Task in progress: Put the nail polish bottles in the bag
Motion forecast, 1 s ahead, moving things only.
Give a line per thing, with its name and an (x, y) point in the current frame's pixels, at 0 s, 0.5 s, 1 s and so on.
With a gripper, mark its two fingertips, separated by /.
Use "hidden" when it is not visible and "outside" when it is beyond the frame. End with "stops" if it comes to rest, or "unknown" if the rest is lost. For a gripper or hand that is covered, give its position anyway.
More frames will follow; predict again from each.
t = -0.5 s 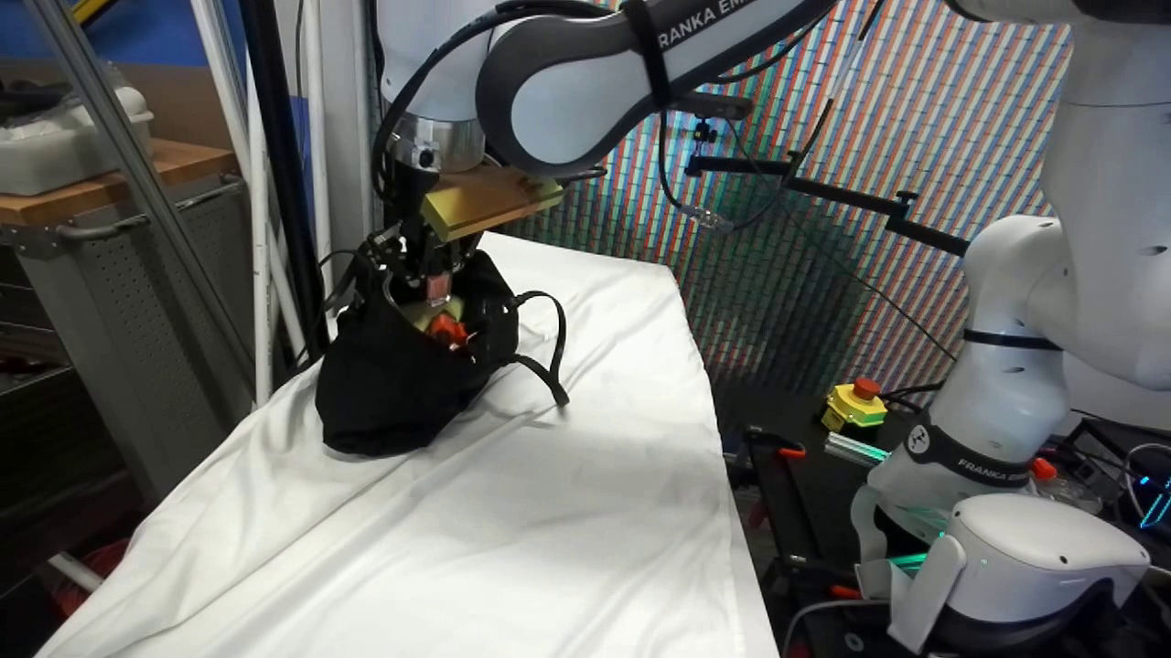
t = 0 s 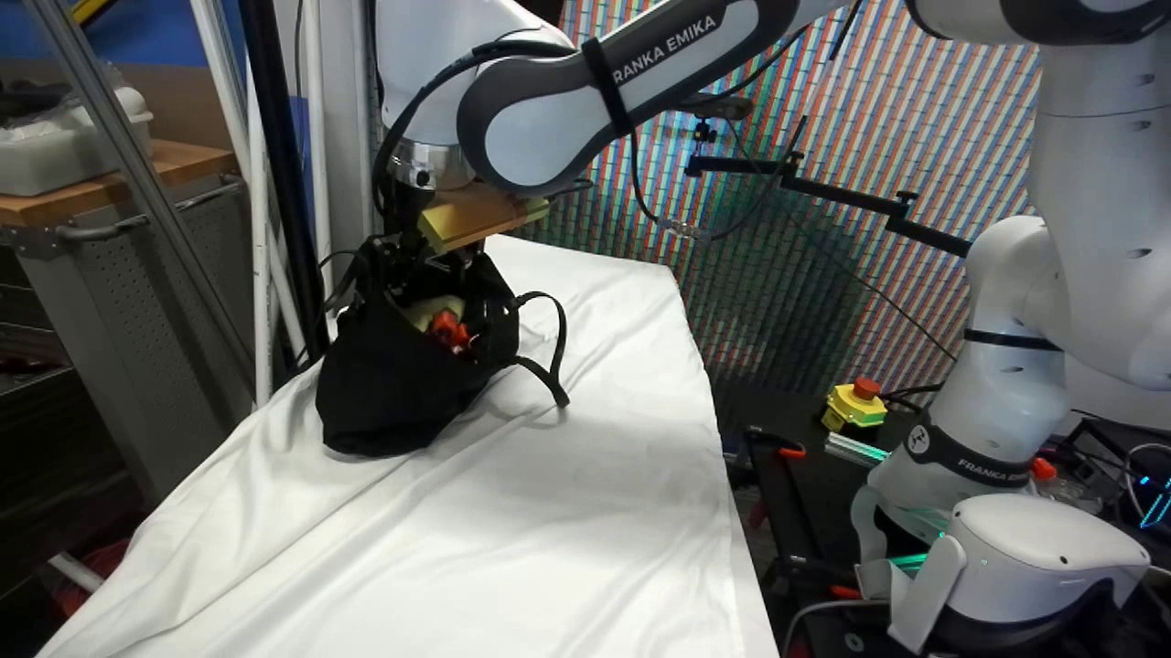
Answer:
gripper: (455, 280)/(405, 302) (476, 282)/(432, 317) (592, 253)/(587, 296)

